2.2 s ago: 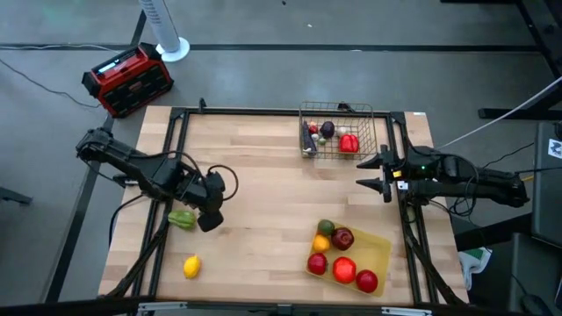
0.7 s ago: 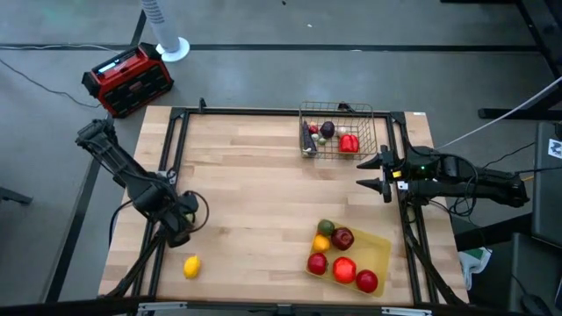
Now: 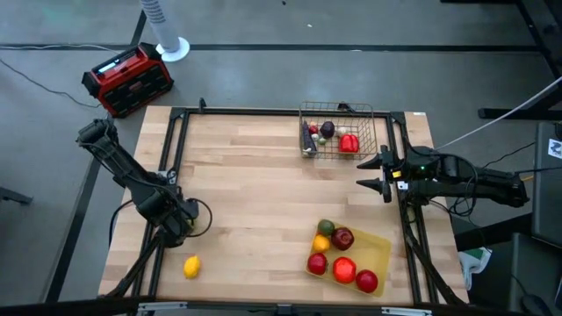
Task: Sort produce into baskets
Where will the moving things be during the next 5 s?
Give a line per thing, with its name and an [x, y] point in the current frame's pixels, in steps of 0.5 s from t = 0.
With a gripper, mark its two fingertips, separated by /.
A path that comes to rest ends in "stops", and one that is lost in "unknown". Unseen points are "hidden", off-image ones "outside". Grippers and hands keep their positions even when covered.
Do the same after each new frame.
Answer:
green chayote: [182, 219] hidden hidden hidden hidden [289, 162] [315, 139] [316, 136] stops
robot's left gripper: [180, 210]/[180, 231] [186, 208]/[185, 229] [189, 209]/[189, 230] [192, 215]/[194, 230] [246, 216]/[251, 230] [290, 151]/[297, 162] [319, 128]/[328, 139] [319, 122]/[328, 132] stops
robot's right gripper: [356, 182]/[356, 169] [356, 182]/[356, 169] [356, 182]/[356, 169] [356, 182]/[356, 169] [356, 182]/[356, 169] [356, 182]/[356, 169] [359, 184]/[356, 170] [370, 183]/[366, 167] [361, 184]/[358, 169] [352, 181]/[352, 168] [351, 180]/[352, 166]

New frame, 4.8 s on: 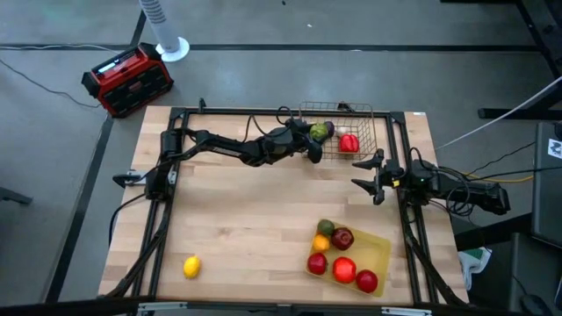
green chayote: [318, 133] [323, 140] [329, 147] stops
robot's left gripper: [318, 125]/[329, 134] [318, 121]/[330, 133] [328, 125]/[333, 144] [290, 162]/[290, 182] [211, 215]/[228, 224] [186, 244]/[203, 256] [181, 264]/[196, 276] [184, 262]/[198, 273] [184, 260]/[198, 271] [187, 265]/[197, 271] [229, 251]/[237, 255]

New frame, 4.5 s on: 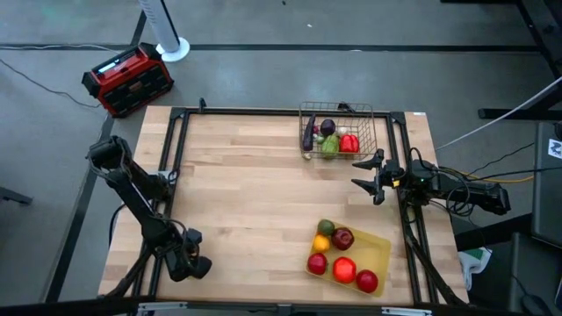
yellow lemon: hidden hidden [295, 226] [307, 236] [321, 248] [333, 257] stops
robot's left gripper: [187, 265]/[197, 271] [229, 251]/[237, 255] [286, 221]/[289, 227] [326, 234]/[326, 245] [335, 246]/[334, 259] [337, 236]/[334, 258] [332, 202]/[328, 218] [311, 178]/[311, 183] [283, 175]/[283, 175] [239, 179]/[239, 179] [224, 177]/[224, 177]

